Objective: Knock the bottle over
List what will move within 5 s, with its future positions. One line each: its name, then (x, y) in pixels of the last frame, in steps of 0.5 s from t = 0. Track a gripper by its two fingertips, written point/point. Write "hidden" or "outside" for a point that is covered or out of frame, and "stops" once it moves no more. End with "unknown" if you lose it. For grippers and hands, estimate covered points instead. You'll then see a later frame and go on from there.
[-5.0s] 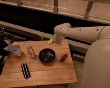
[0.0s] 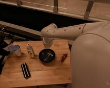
robot's right gripper: (46, 48)/(47, 48) (46, 49)/(47, 49) (46, 50)/(47, 50) (46, 50)/(47, 50) (46, 51)/(47, 50) (46, 51)/(47, 51) (46, 52)/(47, 51) (46, 52)/(47, 51) (44, 45)/(45, 44) (38, 38)/(39, 38) (35, 38)/(36, 37)

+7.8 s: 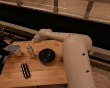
robot's right gripper: (32, 43)/(33, 43) (31, 43)/(32, 43) (31, 43)/(32, 43) (30, 43)/(31, 43) (28, 44)/(29, 44) (27, 45)/(28, 44) (27, 45)/(28, 45) (26, 45)/(27, 45) (25, 45)/(26, 45) (24, 46)/(24, 45) (23, 46)/(24, 46)

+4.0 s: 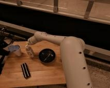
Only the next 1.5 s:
robot's right gripper: (25, 45)/(26, 45) (24, 46)/(24, 45) (23, 46)/(24, 46) (22, 46)/(23, 46)

